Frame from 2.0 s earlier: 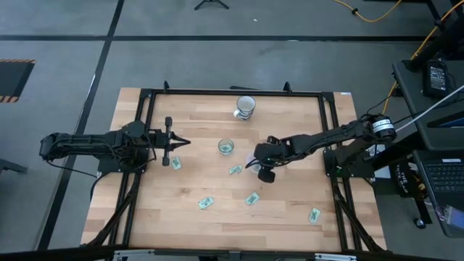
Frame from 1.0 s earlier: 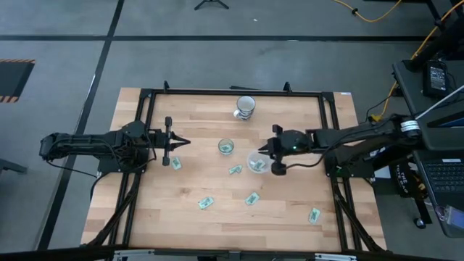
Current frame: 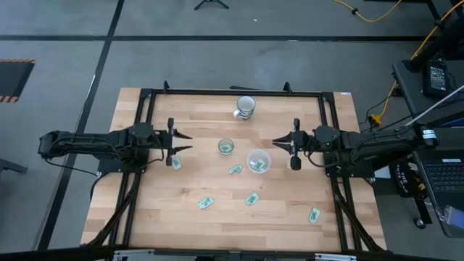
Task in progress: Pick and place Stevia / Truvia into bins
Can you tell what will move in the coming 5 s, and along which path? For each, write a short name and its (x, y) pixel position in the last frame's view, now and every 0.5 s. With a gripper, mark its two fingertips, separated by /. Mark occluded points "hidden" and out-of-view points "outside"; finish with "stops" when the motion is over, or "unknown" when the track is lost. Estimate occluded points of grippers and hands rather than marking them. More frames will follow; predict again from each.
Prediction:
robot's left gripper: (193, 139)/(192, 146) (191, 129)/(193, 136) (187, 130)/(191, 137) (174, 144)/(179, 149) (167, 152)/(171, 158) (172, 156)/(175, 162) (172, 157)/(176, 163) (173, 158)/(175, 162) (175, 161)/(175, 161) (180, 159)/(180, 159) (184, 153)/(184, 153)

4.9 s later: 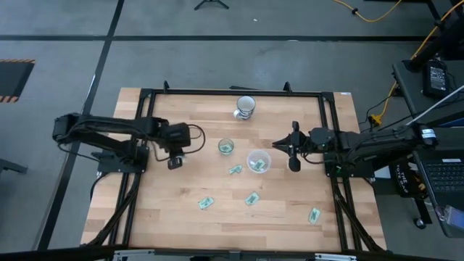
green sweetener packet: (180, 159) (189, 154) (198, 151) (210, 147) (223, 144) (226, 146) stops
robot's left gripper: (183, 155)/(183, 155) (191, 148)/(191, 148) (198, 147)/(198, 147) (210, 145)/(210, 145) (224, 137)/(224, 137) (227, 140)/(227, 140) (226, 145)/(226, 145) (228, 144)/(228, 144) (228, 142)/(228, 147) (227, 138)/(227, 143) (216, 135)/(216, 138)

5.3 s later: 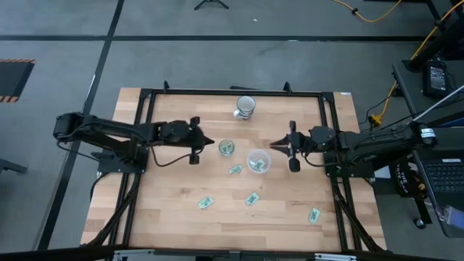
green sweetener packet: (314, 215) (314, 215) (314, 215) hidden hidden hidden hidden hidden hidden hidden (301, 191)
robot's left gripper: (214, 142)/(214, 142) (214, 153)/(214, 153) (213, 164)/(213, 164) stops
robot's right gripper: (270, 148)/(270, 146) (273, 174)/(273, 174) (283, 195)/(283, 195) (302, 211)/(303, 211) (310, 216)/(312, 215) (309, 219)/(316, 215) (308, 218)/(315, 215) (307, 219)/(314, 216) (310, 218)/(312, 217) (310, 217)/(310, 217) (302, 203)/(302, 203)

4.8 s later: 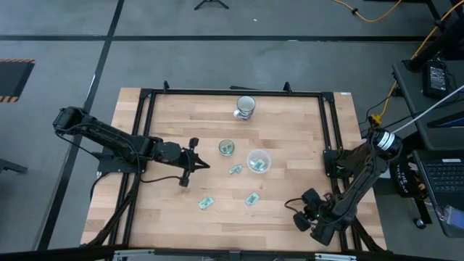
green sweetener packet: hidden (298, 188) (282, 173) (271, 160) (266, 157) (262, 159) (259, 162) (257, 163) (257, 163) hidden hidden
robot's left gripper: (210, 167)/(210, 167) (210, 162)/(210, 162) (212, 153)/(212, 153) (212, 145)/(212, 145) (212, 147)/(212, 147) stops
robot's right gripper: (305, 209)/(305, 209) (294, 194)/(294, 194) (283, 174)/(283, 174) (272, 165)/(272, 165) (267, 160)/(267, 160) (264, 162)/(264, 162) (259, 164)/(259, 164) (258, 165)/(258, 165) (257, 165)/(257, 164) (256, 166)/(256, 163) (248, 168)/(248, 168)

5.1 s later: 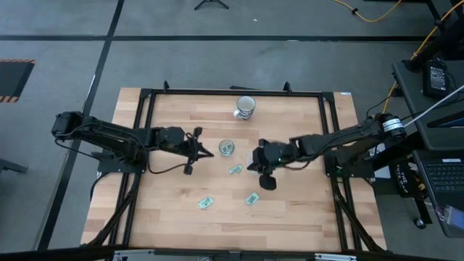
green sweetener packet: (252, 199) (252, 199) hidden hidden hidden hidden hidden hidden hidden hidden (249, 186)
robot's left gripper: (214, 155)/(214, 156) (209, 177)/(209, 177) (208, 178)/(208, 179) (208, 174)/(208, 174) stops
robot's right gripper: (248, 171)/(248, 170) (251, 194)/(251, 194) (254, 209)/(254, 208) (252, 207)/(252, 203) (249, 209)/(251, 200) (249, 210)/(250, 201) (252, 207)/(254, 199) (252, 202)/(253, 201) (251, 203)/(251, 203) (248, 198)/(248, 198) (250, 189)/(250, 189)

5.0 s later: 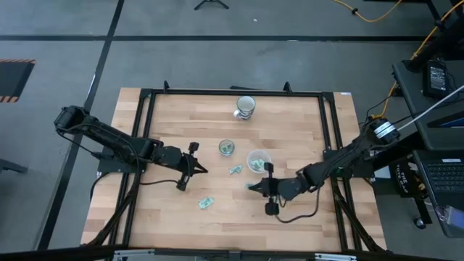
green sweetener packet: (249, 186) (255, 170) (257, 160) (259, 159) (259, 159) (259, 159) (259, 163) stops
robot's left gripper: (208, 172)/(208, 172) (212, 160)/(212, 161) (213, 149)/(213, 150) (213, 146)/(213, 147) (213, 146)/(213, 146) (213, 146)/(213, 147) (214, 144)/(214, 144) (214, 143)/(213, 145) (212, 158)/(212, 158) (209, 178)/(209, 178) (212, 198)/(212, 198)
robot's right gripper: (250, 189)/(250, 189) (255, 174)/(255, 174) (258, 162)/(258, 162) (259, 160)/(259, 160) (259, 161)/(260, 161) (259, 161)/(259, 161) (259, 163)/(259, 159) (259, 163)/(259, 159) (254, 162)/(254, 157) stops

